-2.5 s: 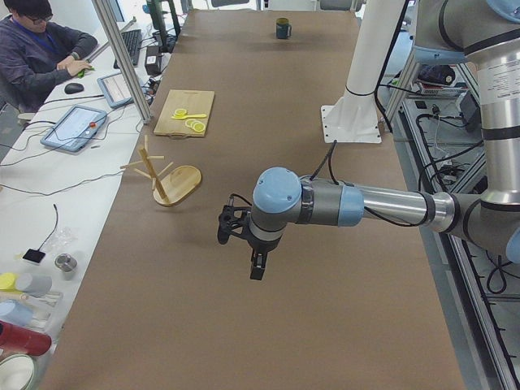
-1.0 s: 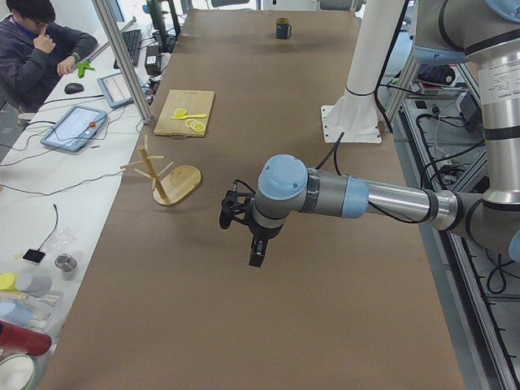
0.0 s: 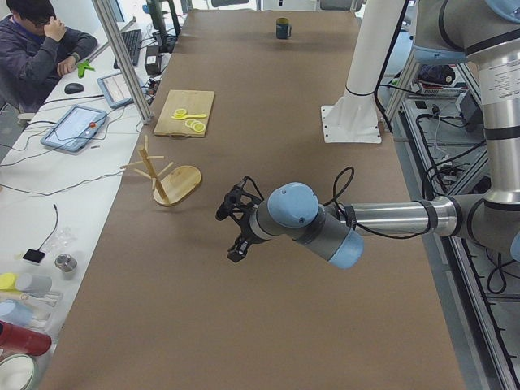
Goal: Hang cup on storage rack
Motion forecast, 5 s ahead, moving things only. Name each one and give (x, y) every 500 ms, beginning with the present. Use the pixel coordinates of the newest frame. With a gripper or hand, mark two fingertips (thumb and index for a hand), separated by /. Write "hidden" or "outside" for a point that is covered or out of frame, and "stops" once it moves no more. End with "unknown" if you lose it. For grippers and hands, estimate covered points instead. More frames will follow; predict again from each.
dark teal cup: (283, 28) (283, 28) (283, 28) (283, 28) (283, 28) (283, 28) (283, 28) (279, 28) (270, 26) (260, 24) (252, 31)
hand on the left: (51, 24)/(53, 17) (65, 41)/(69, 42) (74, 53)/(80, 58) stops
robot's right gripper: (280, 7)/(279, 1) (282, 15)/(281, 8) (281, 16)/(280, 10) (281, 18)/(279, 12) (282, 21)/(280, 15) (281, 22)/(280, 17) (280, 23)/(279, 19) (278, 22)/(278, 21) (272, 22)/(272, 22) (261, 20)/(261, 20) (252, 18)/(252, 17)

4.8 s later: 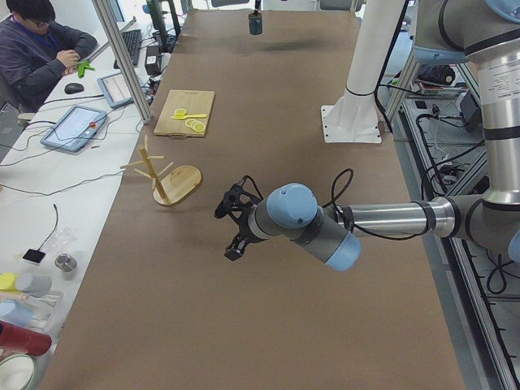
dark teal cup: (255, 24) (248, 41) (240, 58) (240, 75) (241, 92) (242, 109) (243, 114) stops
robot's left gripper: (229, 250)/(246, 224) (230, 251)/(247, 225) (231, 252)/(247, 225) (231, 252)/(248, 226) (232, 254)/(248, 228) (232, 257)/(249, 231) stops
robot's right gripper: (255, 17)/(255, 16) (246, 27)/(246, 27) (240, 48)/(240, 47) (247, 68)/(247, 68) (248, 88)/(248, 87) (245, 101)/(245, 100) (246, 104)/(246, 104) (246, 105)/(247, 105) (247, 106)/(247, 105) (247, 109)/(247, 109) (248, 111)/(249, 110)

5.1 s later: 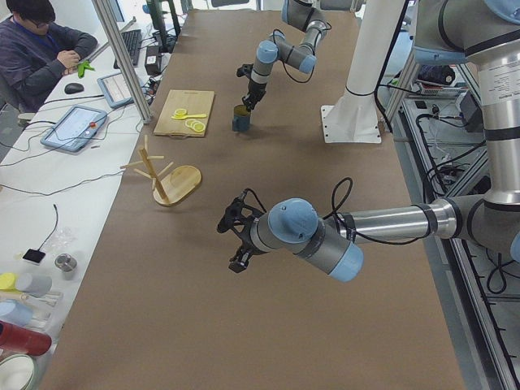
robot's left gripper: (233, 261)/(249, 234) (232, 260)/(248, 233) (214, 229)/(234, 207) (193, 186)/(217, 172) (194, 161)/(217, 152) (204, 153)/(225, 146) (204, 140)/(223, 133) (211, 133)/(228, 127) (220, 132)/(236, 125) stops
robot's right gripper: (248, 111)/(250, 110) (239, 104)/(249, 97) (230, 83)/(239, 75) (225, 62)/(231, 54) (226, 40)/(228, 32) (232, 19)/(233, 12) (244, 8)/(244, 1) stops

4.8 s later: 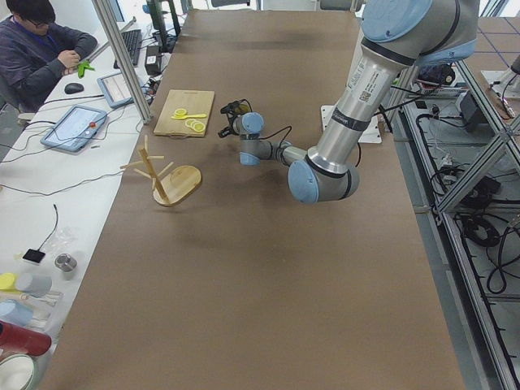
dark teal cup: (241, 118) (241, 118) (241, 118) (241, 118) (241, 116) (241, 115) (241, 112) (238, 102) (229, 97) (218, 93) (203, 91)
hand on the left: (75, 54)/(80, 58) (75, 54)/(80, 58) (74, 54)/(79, 58) (70, 53)/(75, 56) (57, 49)/(58, 48) (43, 45)/(42, 41) (36, 45)/(33, 39) (44, 54)/(46, 50) (44, 57)/(46, 53) stops
hand on the right: (65, 67)/(66, 74) (65, 68)/(66, 74) (65, 68)/(66, 74) (63, 66)/(65, 72) (60, 59)/(63, 64) (56, 52)/(61, 57) (55, 44)/(60, 49) (60, 35)/(63, 40) (51, 23)/(51, 25) (40, 11)/(37, 9) (34, 4)/(28, 0)
robot's left gripper: (221, 133)/(235, 126) (222, 132)/(233, 126) (224, 129)/(235, 123) (227, 128)/(235, 124) (228, 127)/(235, 123) (228, 124)/(234, 122) (230, 123)/(231, 122) (231, 115)/(232, 115) (229, 108)/(230, 107) (226, 107)/(226, 106) (212, 104)/(211, 103)

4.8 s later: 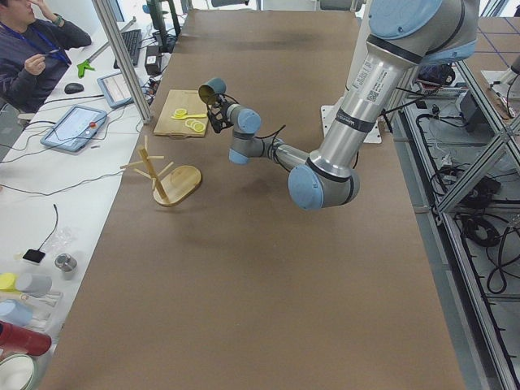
dark teal cup: (212, 90) (191, 92) (173, 103) (156, 115) (147, 124) (149, 128) (151, 133) (152, 136) stops
hand on the left: (42, 59)/(45, 55) (42, 59)/(44, 56) (41, 59)/(43, 56) (40, 59)/(42, 56) (39, 58)/(42, 55) (40, 57)/(42, 54) (37, 47)/(40, 44) (40, 29)/(44, 27) (55, 14)/(60, 14) (66, 21)/(72, 23) (74, 49)/(80, 53)
hand on the right: (34, 3)/(28, 0) (33, 5)/(27, 1) (32, 7)/(27, 1) (31, 9)/(27, 1) (36, 18)/(34, 12) (48, 35)/(50, 37) (51, 34)/(55, 40) (50, 23)/(54, 29) (52, 21)/(56, 30) (51, 16)/(53, 22) (47, 7)/(44, 6)
robot's left gripper: (219, 106)/(219, 105) (201, 102)/(200, 101) (180, 112)/(180, 112) (163, 124)/(162, 124) (157, 129)/(157, 128) (161, 134)/(160, 134) (165, 139)/(164, 139) (166, 143)/(165, 142) stops

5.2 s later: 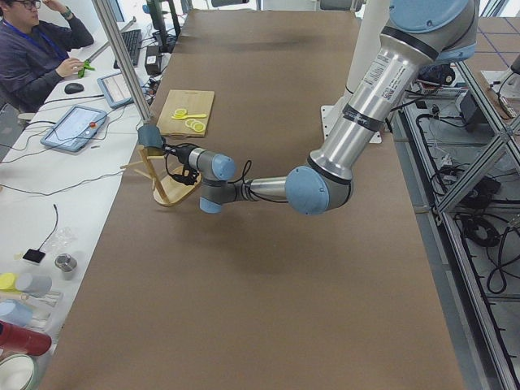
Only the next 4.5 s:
hand on the right: (45, 4)/(41, 0) (44, 5)/(40, 1) (43, 7)/(39, 1) (46, 4)/(41, 1) (43, 5)/(39, 1) (45, 21)/(41, 19) (50, 45)/(46, 47) (55, 65)/(52, 71) (58, 63)/(57, 70) (61, 61)/(62, 69)
robot's left gripper: (164, 147)/(163, 147) (164, 147)/(163, 147) (171, 150)/(158, 145) (177, 150)/(159, 144) (187, 145)/(170, 139) (202, 138)/(185, 129) (209, 138)/(194, 120) (196, 152)/(194, 125) (177, 173)/(194, 151) (153, 200)/(177, 186)

